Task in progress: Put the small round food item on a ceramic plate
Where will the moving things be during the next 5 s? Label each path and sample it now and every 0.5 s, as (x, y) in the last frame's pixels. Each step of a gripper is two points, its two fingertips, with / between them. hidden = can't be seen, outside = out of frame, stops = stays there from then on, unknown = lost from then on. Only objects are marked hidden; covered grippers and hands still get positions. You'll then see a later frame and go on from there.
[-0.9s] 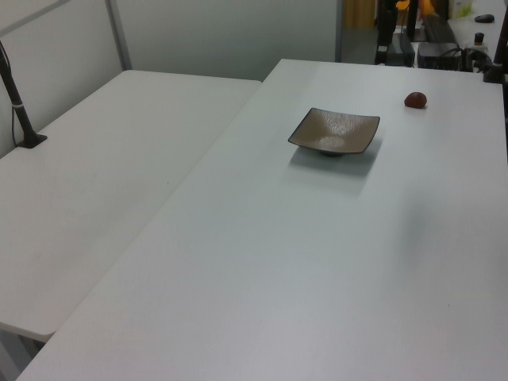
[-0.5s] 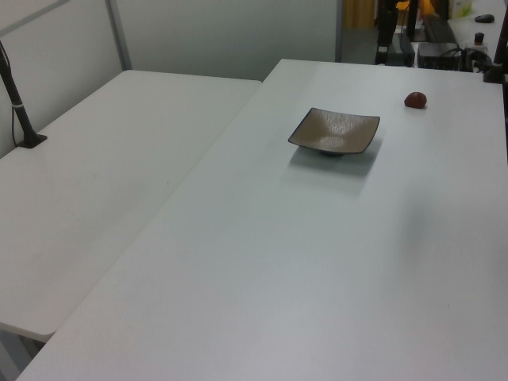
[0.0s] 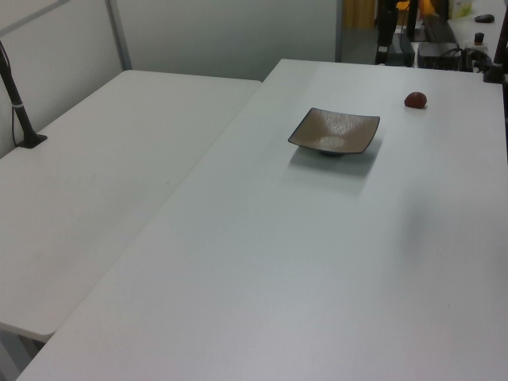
gripper: (381, 48)/(379, 61) (382, 53)/(380, 66) (385, 48)/(386, 61) (394, 30)/(396, 43) (397, 41)/(394, 54) (405, 62)/(401, 75) (407, 76)/(403, 91) (415, 86)/(411, 101) (420, 92)/(418, 108) (420, 100)/(419, 108) (422, 103)/(421, 108)

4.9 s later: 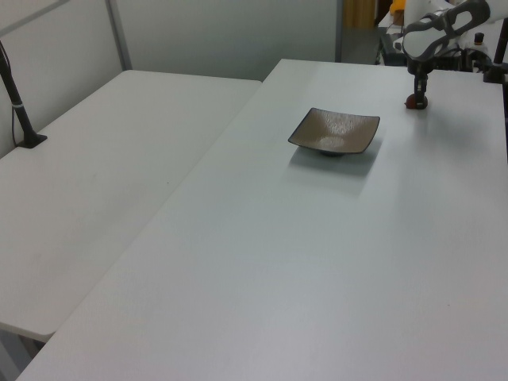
small round brown food item: (417, 102) (412, 81) (410, 54) (391, 55) (362, 71) (340, 99) (331, 125) (329, 137) stops
gripper: (421, 103)/(420, 108) (416, 82)/(416, 87) (415, 57)/(415, 61) (397, 54)/(397, 58) (369, 73)/(368, 77) (344, 103)/(342, 108) (334, 129)/(332, 135) (335, 130)/(330, 141) (335, 106)/(330, 120) (376, 45)/(371, 57) (390, 43)/(385, 55)

